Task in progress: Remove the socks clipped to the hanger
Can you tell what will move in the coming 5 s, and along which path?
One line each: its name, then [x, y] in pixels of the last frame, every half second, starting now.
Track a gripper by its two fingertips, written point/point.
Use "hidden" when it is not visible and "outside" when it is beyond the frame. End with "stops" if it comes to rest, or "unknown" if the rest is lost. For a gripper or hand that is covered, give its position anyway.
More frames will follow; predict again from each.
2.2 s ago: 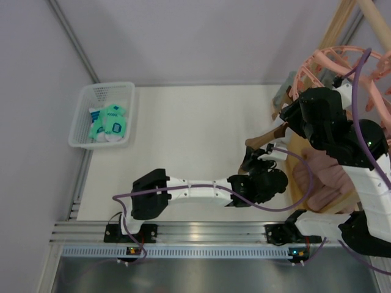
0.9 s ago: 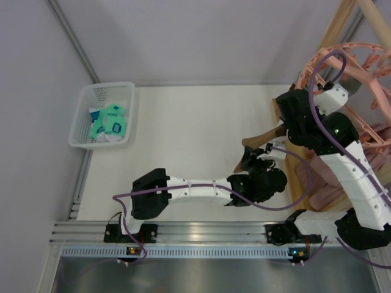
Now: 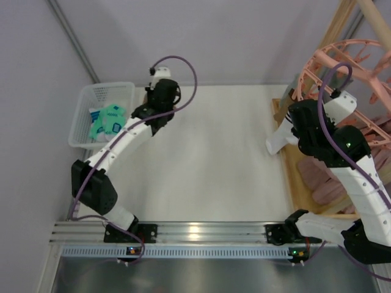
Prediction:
brown sock: [150, 101] [126, 111] [114, 125] [107, 133] stops
white sock with black stripes: [282, 136] [281, 135] [282, 133] [285, 133] [287, 137] [281, 137] [272, 130] [260, 128] [257, 126] [256, 125] [254, 124]
brown sock: [284, 108] [283, 108] [283, 108] [284, 109] [286, 110] [284, 110] [282, 110] [284, 115] [284, 119] [283, 121] [282, 122]
grey sock: [334, 81] [334, 82] [335, 83] [335, 83] [332, 83] [333, 84] [338, 86] [344, 91] [348, 90] [345, 85] [343, 85]
robot's left gripper: [155, 100]/[155, 100] [100, 123]/[100, 123] [129, 124]/[148, 117] [239, 117]/[253, 127] [289, 147]/[290, 152] [277, 145]/[277, 145] [253, 137]/[253, 137] [244, 134]/[244, 134] [242, 128]/[242, 128] [241, 129]/[241, 129] [237, 127]/[237, 127]
robot's right gripper: [305, 124]/[306, 125] [303, 123]/[304, 123] [303, 123]/[304, 124] [306, 128]/[307, 128] [308, 129]/[309, 130] [300, 127]/[312, 134] [296, 123]/[311, 133] [287, 111]/[300, 119] [279, 97]/[288, 106] [278, 94]/[287, 103] [280, 97]/[289, 105]

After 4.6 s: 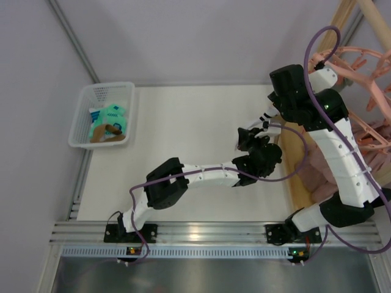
brown sock: [282, 122] [281, 122] [281, 122] [281, 123] [281, 125] [281, 126] [281, 127] stops
grey sock: [344, 84] [342, 85] [344, 86] [345, 87] [345, 87] [345, 86] [346, 85] [346, 85] [349, 85] [353, 86] [354, 87]
robot's right gripper: [279, 95]/[288, 104] [279, 97]/[288, 106] [275, 104]/[284, 112] [280, 97]/[289, 105] [284, 95]/[293, 103] [287, 98]/[295, 107] [295, 104]/[296, 104] [297, 105]/[297, 105] [291, 103]/[300, 111] [289, 98]/[302, 109] [294, 95]/[302, 104]

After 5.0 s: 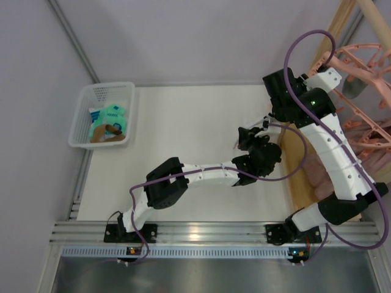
white sock with black stripes: [253, 125] [253, 125] [253, 125] [253, 125] [253, 125] [247, 132] [237, 138] [175, 124] [124, 129] [119, 130] [114, 130]
brown sock: [282, 130] [282, 130] [282, 130] [283, 130] [283, 130] [283, 130] [282, 132] [282, 133] [283, 132] [289, 122] [294, 111]
grey sock: [354, 87] [351, 85] [348, 85] [348, 82] [354, 85] [355, 87] [350, 86] [340, 87] [338, 88] [351, 91] [365, 94]
pink cloth: [345, 159] [345, 160] [345, 160] [346, 159] [346, 158] [346, 159] [346, 160] [346, 159] [345, 159] [343, 163] [340, 167]
robot's left gripper: [240, 128]/[240, 128] [239, 127]/[239, 127] [240, 127]/[240, 127] [240, 126]/[240, 126] [240, 126]/[240, 126] [239, 127]/[239, 127] [232, 130]/[232, 130] [173, 108]/[173, 108] [106, 115]/[106, 115] [93, 125]/[111, 113] [135, 119]/[156, 111]
robot's right gripper: [295, 96]/[302, 103] [300, 101]/[300, 101] [297, 102]/[302, 107] [287, 98]/[304, 112] [290, 97]/[303, 109] [297, 100]/[301, 104] [298, 103]/[302, 107] [299, 111]/[303, 115] [296, 114]/[301, 117] [287, 122]/[289, 122] [283, 124]/[310, 134]

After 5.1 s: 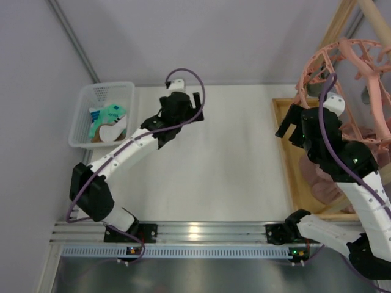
brown sock: [296, 109] [295, 110] [296, 105] [283, 101] [288, 129] [301, 173] [305, 181] [302, 183] [300, 190] [302, 193] [296, 193]
grey sock: [315, 85] [313, 88] [310, 87] [308, 89] [301, 105] [286, 144] [301, 148] [300, 144] [303, 151] [297, 142] [293, 144]
grey sock: [368, 95] [361, 93] [352, 91] [354, 93] [333, 92] [290, 101] [290, 114] [293, 114] [285, 103] [293, 111] [284, 109]
pink round clip hanger: [362, 90] [357, 92] [357, 92] [356, 93] [356, 95] [357, 105] [356, 100] [357, 103] [358, 104] [358, 108] [357, 111]
pink cloth: [340, 168] [335, 171] [334, 171] [333, 171] [337, 166] [348, 155] [340, 122] [344, 118] [340, 121] [342, 127] [345, 127]
robot's left gripper: [178, 113]/[200, 110] [248, 112]/[263, 117] [292, 116]/[302, 123] [273, 119]/[273, 119] [283, 153]/[283, 153] [286, 205]/[286, 205] [287, 210]/[287, 210] [278, 213]/[278, 213] [281, 218]/[281, 218] [278, 204]/[288, 232] [279, 165]/[279, 190]
robot's right gripper: [282, 125]/[309, 134] [293, 115]/[319, 127] [295, 118]/[320, 131] [298, 119]/[324, 132] [313, 113]/[337, 127] [329, 112]/[353, 127] [314, 129]/[342, 139] [308, 147]/[335, 154] [295, 160]/[315, 165] [307, 165]/[307, 165] [293, 167]/[293, 167]

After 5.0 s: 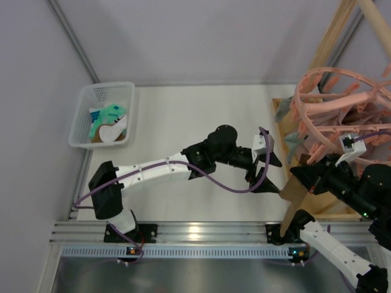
brown sock: [295, 193] [294, 190] [286, 179] [297, 168] [290, 168] [290, 166] [290, 166] [280, 164] [253, 158] [156, 111] [110, 101]
grey sock: [293, 144] [294, 144] [299, 145] [284, 130] [295, 138] [293, 133] [297, 136] [300, 140] [300, 141] [297, 137] [296, 138]
grey sock: [283, 109] [294, 111] [294, 109] [291, 102] [287, 98] [295, 98] [289, 95] [289, 99] [290, 101] [289, 98] [288, 97]
pink round clip hanger: [357, 111] [357, 111] [357, 106] [356, 103] [357, 98] [357, 95] stops
pink cloth: [345, 127] [345, 126] [341, 124] [339, 125] [343, 122] [342, 125] [342, 123] [342, 122] stops
robot's left gripper: [282, 167]/[280, 191] [300, 193]/[293, 214] [293, 174]/[293, 174] [292, 165]/[292, 165] [285, 161]/[285, 161] [284, 160]/[284, 160] [284, 160]/[284, 160] [284, 160]/[284, 160] [250, 155]/[250, 155] [145, 100]/[145, 100] [97, 109]/[98, 109]
robot's right gripper: [292, 168]/[292, 168] [294, 167]/[295, 167] [302, 158]/[324, 166] [312, 142]/[333, 154] [302, 140]/[324, 148] [302, 129]/[323, 136] [307, 132]/[324, 139] [323, 134]/[325, 135] [325, 137]/[328, 138] [323, 137]/[326, 138] [320, 136]/[323, 138]

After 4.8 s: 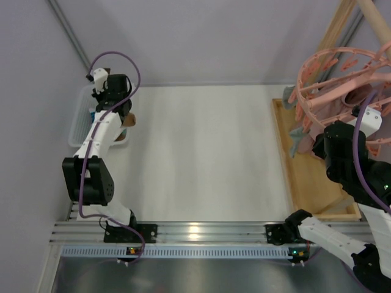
brown sock: [120, 102] [95, 100] [105, 121] stops
grey sock: [297, 139] [295, 136] [299, 142] [297, 139] [298, 142] [300, 144] [299, 140] [298, 136] [292, 142] [289, 146] [288, 149]
grey sock: [288, 96] [287, 97] [285, 98] [288, 98] [288, 101] [285, 103] [286, 106] [286, 108] [284, 107] [287, 109] [291, 104]
pink round clip hanger: [357, 93] [356, 92] [356, 93] [357, 93] [357, 95] [357, 96] [357, 99] [356, 102] [356, 100] stops
robot's left gripper: [103, 106]/[103, 105] [80, 113]/[80, 112] [99, 139]/[111, 124] [125, 123]/[142, 108] [244, 136]/[261, 146] [293, 140]/[306, 158] [307, 150]/[308, 151] [299, 132]/[299, 132] [291, 139]/[291, 139] [289, 147]/[289, 147] [289, 150]/[289, 150]
robot's right gripper: [321, 137]/[324, 138] [320, 136]/[323, 138] [320, 137]/[323, 138] [320, 137]/[323, 139] [324, 141]/[327, 143] [324, 142]/[326, 144] [315, 141]/[333, 149] [318, 141]/[346, 153] [309, 143]/[333, 150] [295, 140]/[316, 146] [299, 135]/[317, 141]

